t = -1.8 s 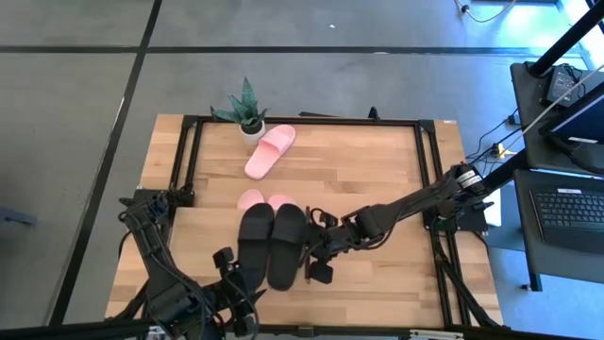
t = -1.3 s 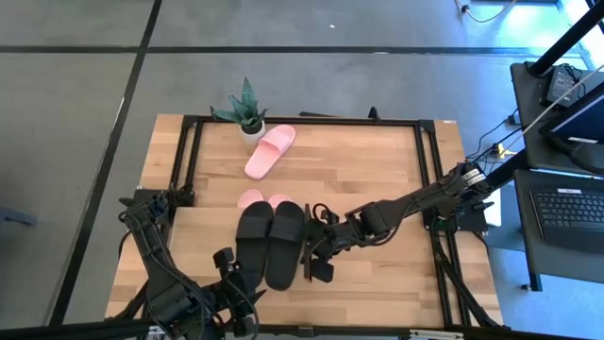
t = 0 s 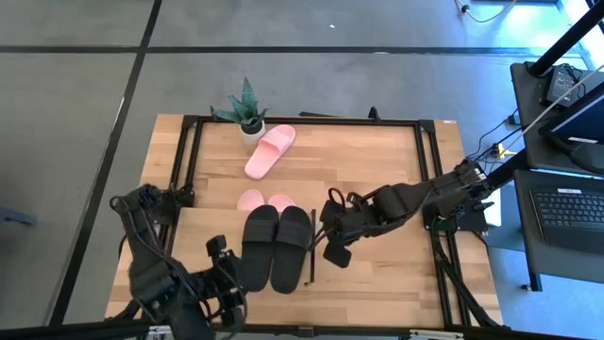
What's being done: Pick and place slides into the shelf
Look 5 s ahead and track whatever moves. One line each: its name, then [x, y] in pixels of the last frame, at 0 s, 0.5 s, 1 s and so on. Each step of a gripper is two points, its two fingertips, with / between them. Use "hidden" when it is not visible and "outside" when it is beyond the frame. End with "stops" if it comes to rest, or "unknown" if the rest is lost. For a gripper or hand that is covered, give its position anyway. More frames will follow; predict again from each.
robot's left gripper: [254, 263]/[259, 281] [255, 206]/[259, 224] [262, 141]/[268, 156] [245, 105]/[253, 114] [262, 114]/[268, 123] [266, 117]/[272, 127] [281, 129]/[278, 141] [281, 141]/[277, 152] [282, 138]/[279, 149] [282, 138]/[279, 147] [282, 143]/[282, 143]
robot's right gripper: [331, 234]/[331, 234] [325, 212]/[325, 212] [332, 193]/[332, 193] [327, 148]/[328, 148] [313, 130]/[313, 130] [311, 113]/[311, 113] [314, 113]/[314, 113] [320, 117]/[320, 117] stops

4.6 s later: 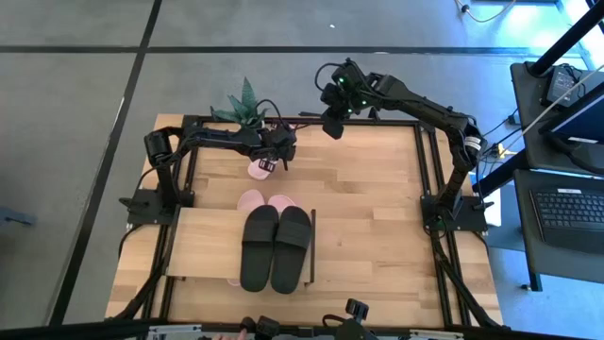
pink slide: [272, 151] [271, 151] [261, 175] [250, 205] [212, 279] [207, 324] [208, 335] [211, 332] [212, 329] stops
robot's left gripper: [283, 138]/[280, 146] [281, 142]/[281, 142] [282, 132]/[282, 132] [268, 173]/[268, 173] [228, 259]/[228, 259] [208, 316]/[208, 316] [204, 316]/[204, 316] [211, 321]/[211, 321] stops
robot's right gripper: [322, 116]/[322, 116] [322, 117]/[322, 116] [327, 122]/[327, 122] [332, 129]/[332, 129] [337, 136]/[337, 136] [341, 141]/[341, 141] [336, 151]/[336, 151] stops

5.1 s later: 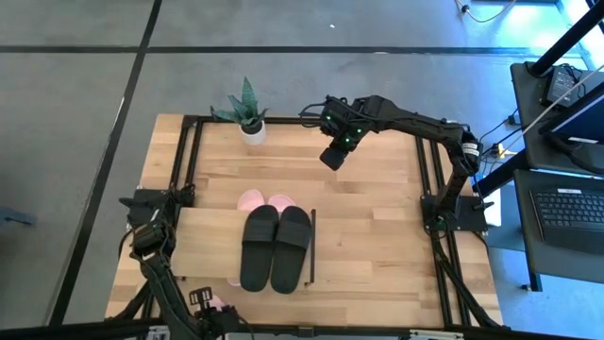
pink slide: [214, 327] [219, 322] [211, 307] [210, 297] [209, 296] [208, 296] [207, 297] [206, 298] [206, 299] [206, 294] [206, 290]
robot's left gripper: [210, 316]/[210, 316] [217, 312]/[217, 312] [204, 296]/[204, 296] [210, 289]/[210, 289] [209, 285]/[209, 287] [207, 281]/[209, 291] [205, 292]/[205, 305] outside outside outside [202, 336]/outside

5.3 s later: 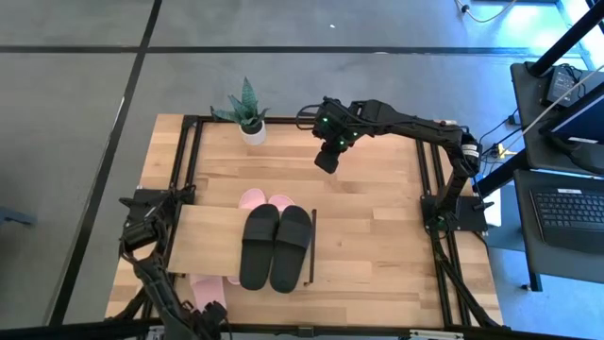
pink slide: [207, 287] [204, 276] [204, 268] stops
robot's left gripper: [202, 326]/[210, 335] [194, 313]/[203, 321] [192, 298]/[202, 304] [186, 300]/[197, 306] [210, 323]/[221, 331] [232, 272]/[238, 284] [225, 159]/[231, 169] [226, 150]/[232, 159] [241, 137]/[247, 144] [235, 152]/[241, 161] [235, 160]/[240, 167]
robot's right gripper: [321, 154]/[322, 154] [321, 154]/[322, 153] [321, 154]/[322, 153] [321, 154]/[322, 153] [323, 155]/[324, 154] [318, 153]/[319, 152] [310, 147]/[310, 146] [308, 150]/[309, 149] [307, 153]/[308, 152] [307, 157]/[307, 156] [307, 163]/[308, 162]

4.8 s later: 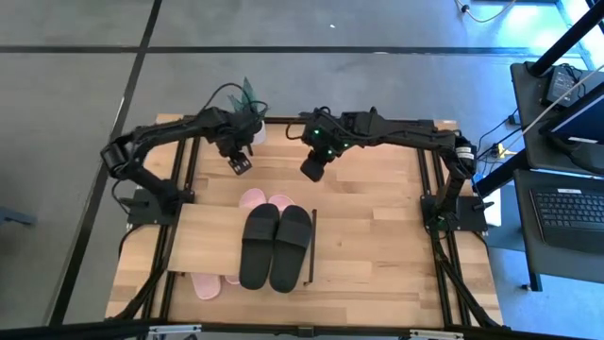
pink slide: [252, 222] [252, 222] [252, 222] [252, 222] [252, 223] [253, 230] [255, 232] [257, 236] hidden hidden hidden
robot's left gripper: [234, 155]/[239, 163] [241, 168]/[246, 175] [246, 168]/[253, 174] [250, 178]/[257, 182] [246, 185]/[254, 189] [246, 194]/[255, 198] [248, 195]/[255, 200] [257, 197]/[263, 202] [256, 197]/[262, 203] [255, 182]/[262, 188] [274, 185]/[281, 189]

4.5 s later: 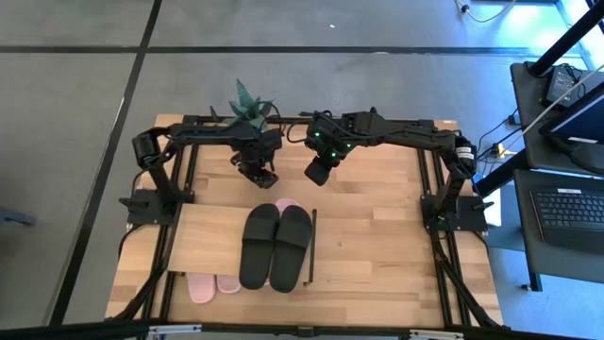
robot's left gripper: [255, 182]/[262, 188] [274, 185]/[281, 189] [279, 195]/[286, 198] [280, 203]/[287, 206] [266, 185]/[273, 189] [246, 188]/[252, 194] [230, 248]/[227, 258] [197, 321]/[193, 333] [194, 322]/[194, 337] [200, 325]/[201, 338] [195, 297]/[199, 308]

